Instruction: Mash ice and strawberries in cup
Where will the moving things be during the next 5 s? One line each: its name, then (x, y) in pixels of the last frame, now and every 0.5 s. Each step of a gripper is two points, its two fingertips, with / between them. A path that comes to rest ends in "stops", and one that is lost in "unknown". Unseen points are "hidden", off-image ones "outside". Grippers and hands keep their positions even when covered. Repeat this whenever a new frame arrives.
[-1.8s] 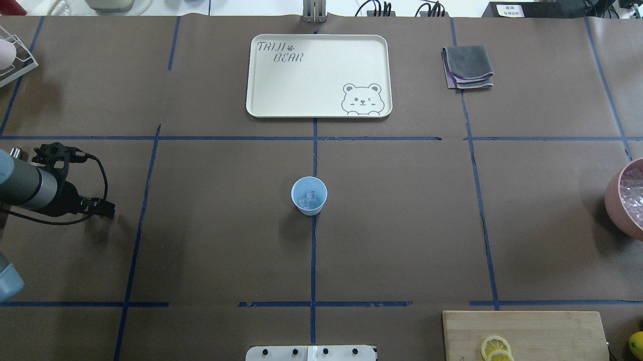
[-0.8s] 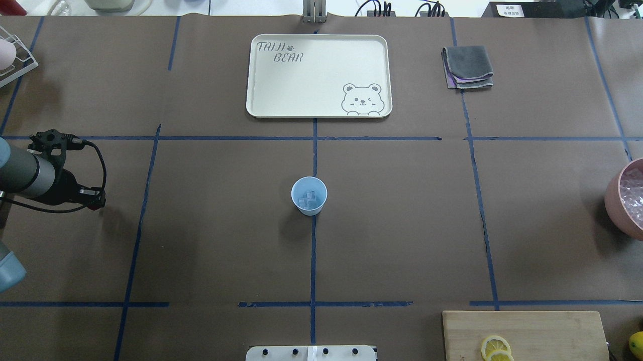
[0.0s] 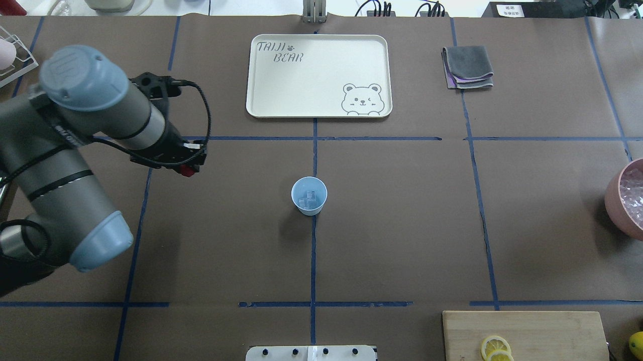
red strawberry: (187, 170) (236, 176) (285, 182) (314, 194) (314, 202) stops
robot's left gripper: (181, 169)/(195, 168) (269, 174)/(283, 172) (303, 185)/(317, 182) (297, 187)/(319, 184) (250, 186)/(292, 186) (93, 127)/(135, 136) outside outside outside/(2, 155) outside/(27, 166) outside/(30, 167)

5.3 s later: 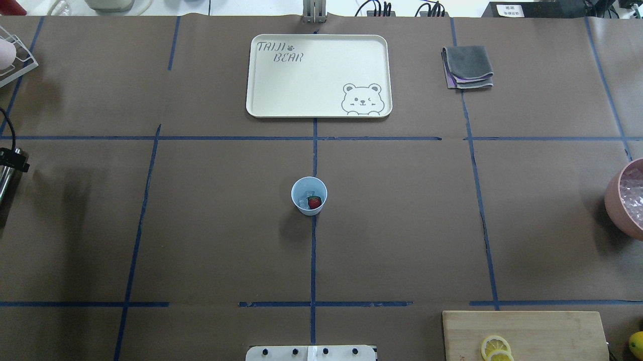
steel muddler with black tip: (4, 188) (4, 188) (11, 170) (40, 113) (82, 83) (146, 102) (215, 129) (286, 160) (309, 161) stops
robot's left gripper: outside/(29, 169) (9, 169)/(22, 171) (20, 150)/(30, 152) (55, 78)/(64, 84) (88, 52)/(95, 61) (168, 92)/(171, 104) (222, 105)/(225, 119) (293, 144)/(299, 158) (317, 143)/(323, 156) (311, 136)/(317, 148) (314, 144)/(320, 156)

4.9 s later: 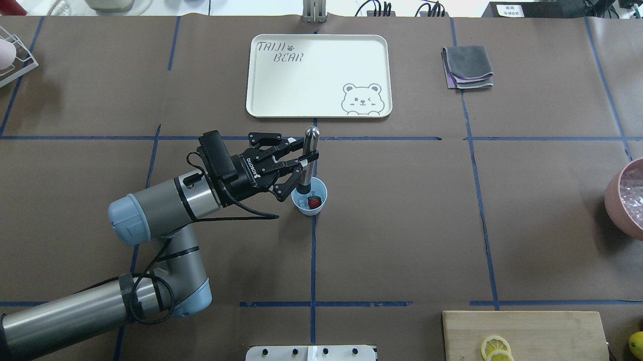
steel muddler with black tip: (308, 160) (316, 175) (314, 177) (313, 174) (312, 166) (307, 150) (274, 147) (187, 146) (97, 135) (14, 122) (4, 161)
robot's left gripper: (313, 142)/(319, 154) (320, 156)/(327, 168) (318, 159)/(325, 170) (317, 160)/(324, 171) (319, 143)/(327, 154) (324, 122)/(333, 133) (284, 123)/(295, 132) (208, 122)/(219, 132) (101, 97)/(111, 109) (31, 101)/(45, 107) (9, 140)/(23, 143)

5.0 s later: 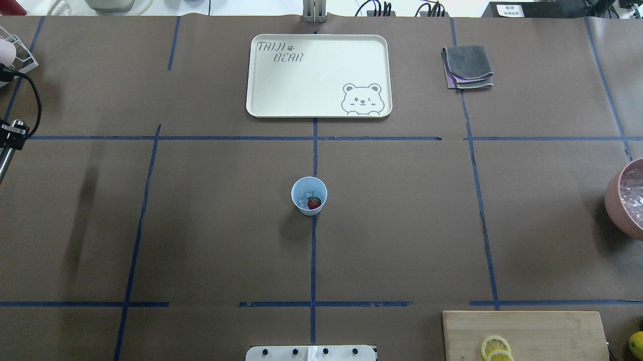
steel muddler with black tip: (3, 163) (3, 181) (7, 188) (11, 193) stops
robot's left gripper: (9, 142)/(23, 145) (7, 161)/(20, 163) (12, 171)/(23, 173) (5, 170)/(29, 173) outside outside outside outside outside stops

